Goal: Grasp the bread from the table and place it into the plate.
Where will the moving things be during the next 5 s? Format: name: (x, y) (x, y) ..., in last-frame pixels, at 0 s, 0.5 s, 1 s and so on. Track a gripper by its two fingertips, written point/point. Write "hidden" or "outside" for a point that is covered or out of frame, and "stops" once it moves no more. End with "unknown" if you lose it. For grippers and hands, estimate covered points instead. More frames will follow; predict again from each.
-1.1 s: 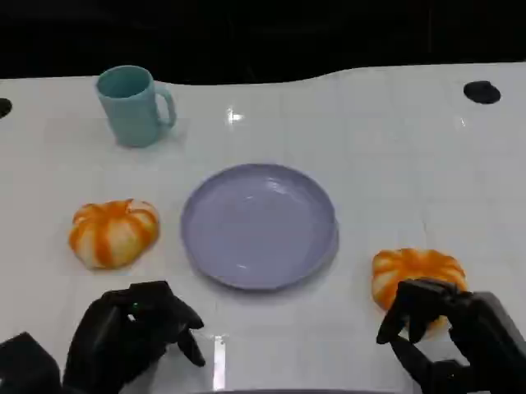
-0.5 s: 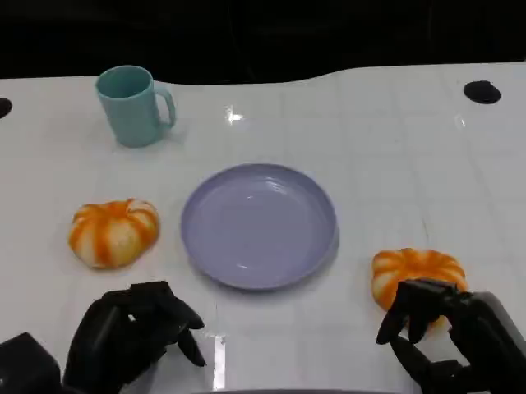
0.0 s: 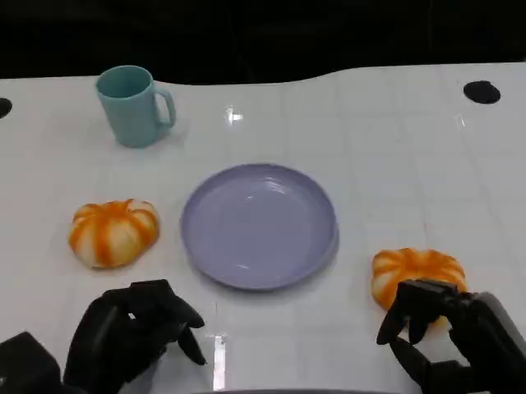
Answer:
orange striped bread roll: (418, 288) (418, 288) (418, 288) (418, 288) (417, 288) (403, 271) (404, 256) (389, 240) (339, 221) (289, 202) (270, 211)
right gripper: (390, 339)/(379, 343) (392, 337)/(369, 285) (407, 342)/(368, 247) (426, 342)/(378, 246) (426, 337)/(381, 251) (405, 311)/(371, 248) (403, 292)/(377, 245) (386, 277)/(364, 236) (336, 257)/(314, 216) (285, 237)/(265, 195) (278, 239)/(244, 183)

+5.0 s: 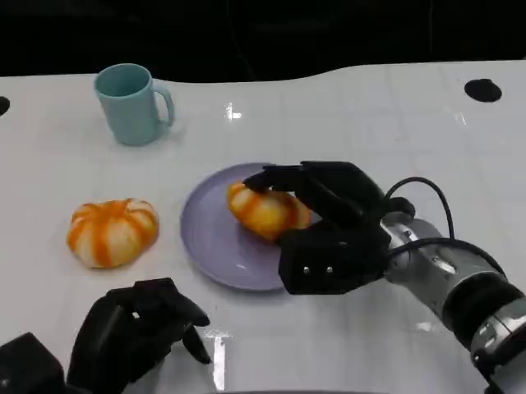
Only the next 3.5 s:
orange striped bread roll: (270, 211) (257, 244) stops
right gripper: (278, 239)/(244, 183) (268, 227)/(238, 158) (302, 264)/(268, 187) (348, 287)/(326, 280) (388, 316)/(372, 328) (397, 330)/(380, 343) (399, 335)/(383, 347) (401, 338)/(386, 349)

